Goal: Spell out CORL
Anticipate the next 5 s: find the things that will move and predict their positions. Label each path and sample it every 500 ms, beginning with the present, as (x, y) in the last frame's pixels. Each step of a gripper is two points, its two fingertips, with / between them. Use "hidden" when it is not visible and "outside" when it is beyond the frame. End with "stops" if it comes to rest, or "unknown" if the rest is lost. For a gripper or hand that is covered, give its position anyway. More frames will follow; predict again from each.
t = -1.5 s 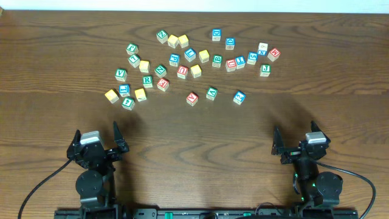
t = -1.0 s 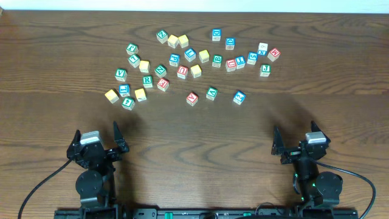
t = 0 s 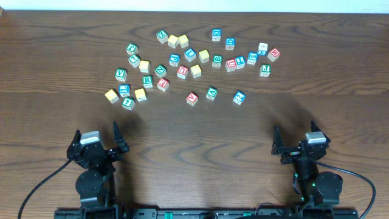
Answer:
robot's left gripper: (79, 130)/(113, 123) (79, 131)/(113, 123) (79, 130)/(113, 123) (79, 129)/(114, 122) (82, 101)/(119, 100) (83, 76)/(120, 78) (80, 63)/(117, 64) (100, 54)/(134, 58) (109, 57)/(139, 58) (119, 52)/(141, 51) (128, 59)/(148, 59)
robot's right gripper: (276, 126)/(309, 122) (276, 126)/(309, 122) (276, 126)/(309, 122) (276, 126)/(309, 122) (276, 125)/(310, 122) (276, 125)/(308, 121) (280, 92)/(315, 86) (268, 61)/(297, 60) (260, 59)/(285, 60) (252, 64)/(278, 63) (253, 65)/(279, 64)

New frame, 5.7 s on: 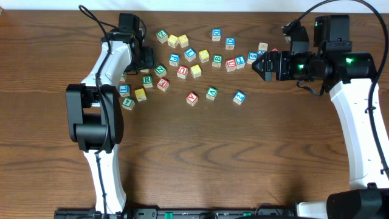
yellow letter C block: (144, 66) (145, 66) (145, 66) (145, 66) (145, 66) (145, 66) (145, 66) (142, 63) (138, 68) (137, 78) (138, 75)
robot's left gripper: (134, 64)/(151, 64) (136, 62)/(150, 61) (140, 64)/(151, 64) (141, 65)/(150, 65) (140, 58)/(147, 57) (136, 59)/(147, 58) (138, 63)/(147, 63) (139, 64)/(146, 64) (129, 55)/(136, 54) (134, 76)/(141, 75) (133, 69)/(141, 69)
robot's right gripper: (253, 66)/(278, 65) (253, 67)/(279, 67) (254, 68)/(280, 67) (254, 68)/(280, 67) (255, 68)/(280, 67) (255, 69)/(280, 68) (255, 69)/(280, 68) (255, 69)/(281, 68) (255, 67)/(281, 67) (216, 80)/(238, 78) (190, 105)/(197, 103)

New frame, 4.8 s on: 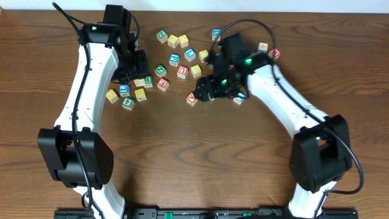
yellow letter C block: (139, 80) (137, 69) (140, 69) (143, 68) (146, 68) (161, 73) (176, 78) (186, 97) (188, 103) stops
red letter A block: (192, 99) hidden (199, 84) (199, 82) stops
green letter V block: (211, 94) hidden (216, 92) hidden hidden hidden (240, 77) stops
blue number 2 block: (239, 97) hidden (239, 97) (239, 97) (240, 97) (252, 95) (264, 93) stops
robot's left gripper: (134, 76)/(142, 75) (132, 65)/(139, 64) (136, 64)/(143, 64) (140, 64)/(148, 63) (140, 63)/(148, 63) (156, 63)/(164, 63) (173, 73)/(181, 74) (183, 92)/(190, 93) (185, 99)/(192, 100) (183, 99)/(195, 100) (175, 79)/(188, 80)
robot's right gripper: (195, 96)/(214, 93) (182, 113)/(187, 112) (199, 86)/(205, 86) (204, 96)/(212, 95) (224, 100)/(232, 99) (245, 87)/(255, 87) (234, 74)/(248, 75) (238, 60)/(254, 62) stops

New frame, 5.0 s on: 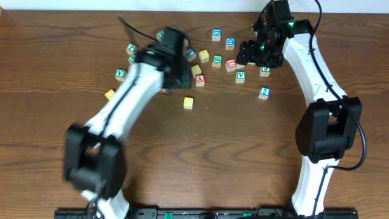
yellow letter O block: (204, 56) (204, 56) (204, 56) (204, 56) hidden hidden hidden (213, 62) (211, 89) (204, 102) (203, 102)
robot's left gripper: (175, 79)/(188, 80) (129, 61)/(144, 60) (103, 61)/(118, 58) (103, 63)/(118, 60) (102, 63)/(117, 60) (102, 63)/(117, 60) (102, 63)/(117, 60) (102, 62)/(117, 59) stops
robot's right gripper: (237, 61)/(257, 63) (230, 64)/(247, 65) (203, 36)/(220, 33) (199, 45)/(213, 41) (197, 55)/(209, 52) (201, 55)/(208, 53) (203, 54)/(207, 53) (210, 62)/(215, 60) (210, 90)/(213, 86) (201, 104)/(202, 99) (199, 106)/(201, 97)

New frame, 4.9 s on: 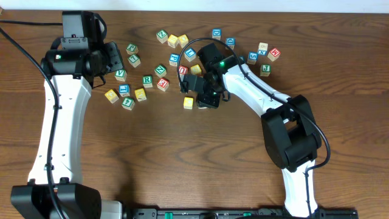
green letter R block: (148, 82) (148, 82) (148, 82) (148, 82) (148, 82) (148, 82) (147, 73) hidden (221, 105) hidden hidden
robot's left gripper: (101, 59)/(117, 57) (101, 59)/(117, 57) (112, 62)/(127, 60) (134, 72)/(147, 70) (137, 77)/(150, 76) (142, 78)/(149, 78) (141, 76)/(148, 75) (198, 74)/(205, 75) (219, 99)/(226, 100) (210, 94)/(218, 95) (207, 97)/(215, 97)
robot's right gripper: (199, 106)/(201, 98) (193, 88)/(202, 69) (199, 64)/(217, 55) (210, 66)/(229, 60) (211, 67)/(229, 61) (210, 68)/(230, 61) (212, 68)/(232, 60) (257, 53)/(280, 56) (268, 57)/(290, 63) stops

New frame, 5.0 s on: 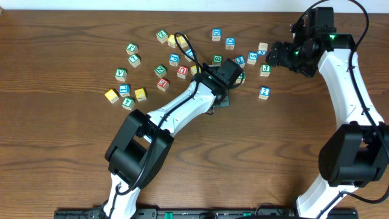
robot's left gripper: (207, 97)/(215, 97) (201, 95)/(208, 95) (198, 97)/(209, 97) (164, 63)/(180, 61) (95, 64)/(110, 57) (94, 68)/(109, 61) (94, 72)/(109, 65) stops
robot's right gripper: (267, 59)/(291, 65) (267, 60)/(291, 66) (267, 61)/(291, 66) (250, 58)/(275, 60) (191, 33)/(212, 35) (188, 43)/(203, 50) (185, 52)/(198, 56) (189, 52)/(196, 54) (190, 55)/(201, 55) (188, 46)/(204, 53) (189, 45)/(200, 51)

